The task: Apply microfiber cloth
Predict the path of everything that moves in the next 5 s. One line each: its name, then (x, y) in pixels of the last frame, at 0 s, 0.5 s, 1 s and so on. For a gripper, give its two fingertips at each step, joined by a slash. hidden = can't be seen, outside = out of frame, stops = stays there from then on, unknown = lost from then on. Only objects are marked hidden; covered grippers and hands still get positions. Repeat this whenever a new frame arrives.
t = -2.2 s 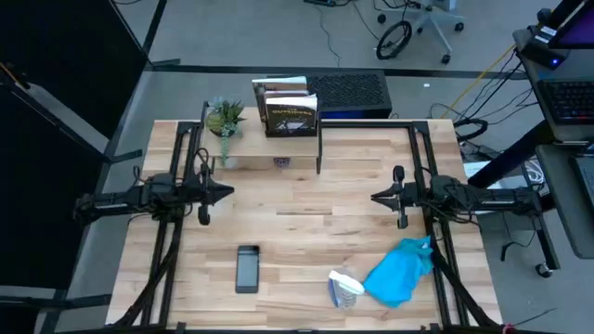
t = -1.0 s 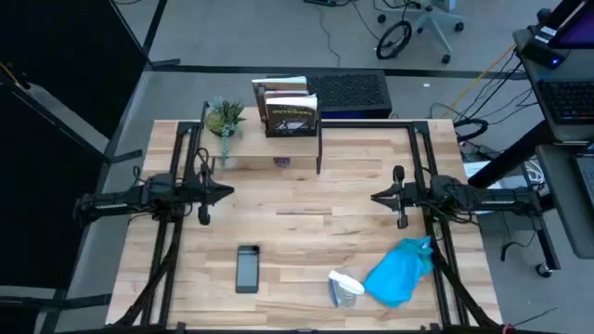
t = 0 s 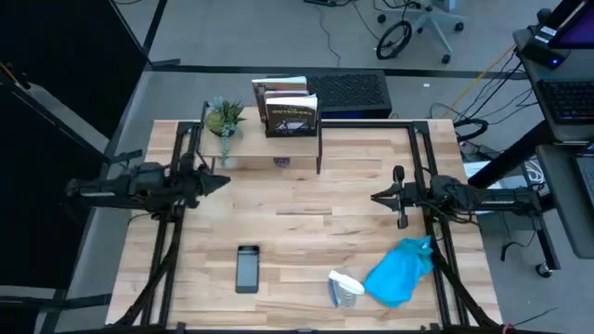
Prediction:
left gripper: (231, 178)/(230, 180) (249, 229)/(245, 234) (257, 267)/(250, 275) stops
right gripper: (370, 196)/(370, 199) (370, 196)/(370, 199) (370, 196)/(370, 199) (370, 196)/(370, 199) (370, 196)/(370, 199) (376, 185)/(376, 188) (335, 179)/(335, 182) (284, 209)/(285, 211) (272, 243)/(273, 246) (270, 262)/(271, 265) (268, 266)/(269, 269)

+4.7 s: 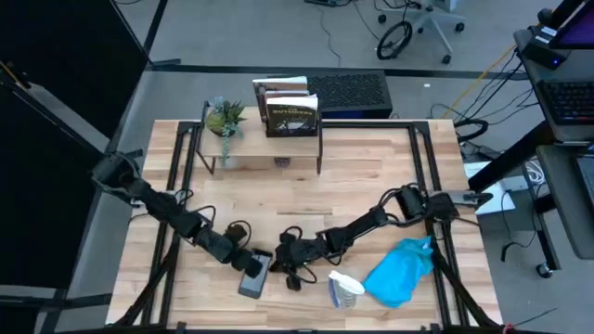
black smartphone: (255, 274) (255, 273) (256, 273) (256, 273) (257, 273) (257, 274) (257, 276) (259, 264) (264, 247) (273, 227) (280, 238)
left gripper: (263, 268)/(253, 277) (260, 266)/(251, 276) (261, 266)/(253, 276) (263, 266)/(254, 275) (265, 266)/(255, 274) (265, 266)/(257, 272) (265, 265)/(258, 270) (268, 254)/(262, 261) (274, 239)/(268, 246) (283, 217)/(280, 222) (290, 228)/(286, 233)
right gripper: (268, 268)/(269, 271) (267, 264)/(268, 267) (266, 261)/(267, 264) (265, 258)/(266, 261) (264, 255)/(265, 258) (264, 254)/(265, 257) (265, 253)/(265, 256) (280, 242)/(281, 245) (304, 229)/(304, 232) (338, 221)/(339, 225) (368, 240)/(369, 245)

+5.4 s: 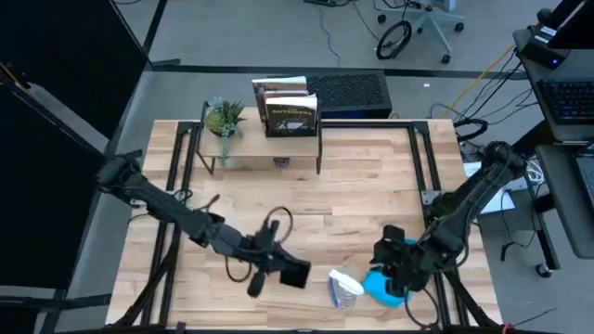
black smartphone: (295, 272) (311, 282) (315, 281) (317, 279) (319, 276) (324, 273) (321, 267) (316, 259) (318, 251) (320, 246) (320, 246)
left gripper: (309, 266)/(305, 272) (326, 279)/(322, 283) (330, 278)/(326, 283) (332, 275)/(328, 280) (334, 273)/(330, 277) (339, 270)/(335, 274) (337, 264)/(333, 268) (332, 256)/(328, 260) (333, 245)/(330, 250) (335, 240)/(332, 245) (335, 239)/(332, 245)
right gripper: (369, 262)/(370, 270) (363, 268)/(364, 275) (360, 269)/(360, 276) (357, 269)/(358, 276) (354, 269)/(355, 276) (353, 267)/(354, 273) (359, 261)/(360, 271) (368, 255)/(371, 273) (368, 263)/(376, 288) (365, 256)/(371, 281) (364, 259)/(371, 285)

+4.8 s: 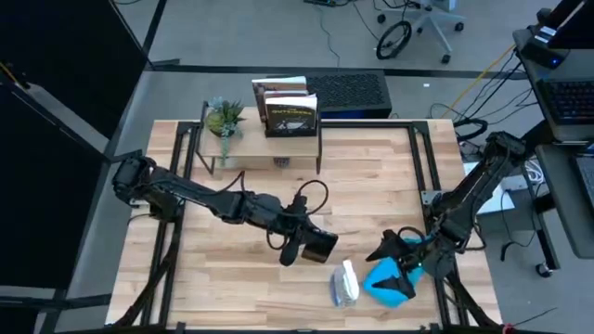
black smartphone: (320, 246) (320, 246) (321, 245) (321, 244) (321, 244) (321, 242) (322, 239) (322, 239) (325, 233) (321, 223) (317, 222)
left gripper: (335, 239)/(332, 245) (335, 239)/(332, 245) (335, 239)/(333, 244) (336, 238)/(333, 243) (336, 237)/(333, 243) (336, 236)/(333, 242) (338, 233)/(334, 238) (338, 233)/(334, 238) (339, 226)/(336, 232) (328, 217)/(326, 223) (324, 217)/(322, 223)
right gripper: (365, 260)/(371, 286) (364, 258)/(370, 285) (361, 257)/(367, 286) (359, 256)/(363, 288) (353, 256)/(357, 289) (345, 257)/(350, 290) (339, 262)/(344, 295) (336, 261)/(343, 295) (334, 261)/(341, 295) stops

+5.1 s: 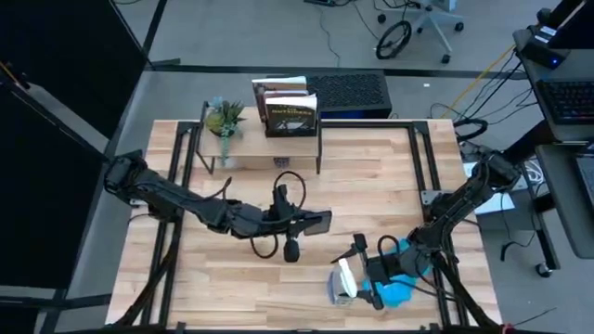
black smartphone: (316, 223) (322, 223) (325, 224) (325, 226) (325, 230) (325, 232) (326, 233) (320, 231) (312, 230) (291, 231) (267, 236)
clear spray bottle: (343, 284) (343, 283) (342, 282) (341, 281) (341, 280) (341, 280) (341, 279) (343, 278) (346, 276) (342, 275) (320, 255)
left gripper: (323, 218)/(321, 224) (327, 219)/(326, 224) (329, 220)/(328, 224) (330, 222)/(329, 226) (332, 226)/(330, 230) (333, 227)/(331, 232) (333, 228)/(331, 233) (327, 227)/(325, 231) (320, 225)/(317, 230) (300, 227)/(297, 231) (277, 230)/(274, 235)
right gripper: (330, 263)/(339, 295) (331, 265)/(339, 294) (332, 267)/(338, 291) (332, 268)/(338, 290) (331, 264)/(338, 290) (330, 262)/(337, 290) (329, 259)/(337, 290) (343, 256)/(350, 285) (361, 252)/(366, 279) (355, 259)/(356, 285) (334, 244)/(328, 267)

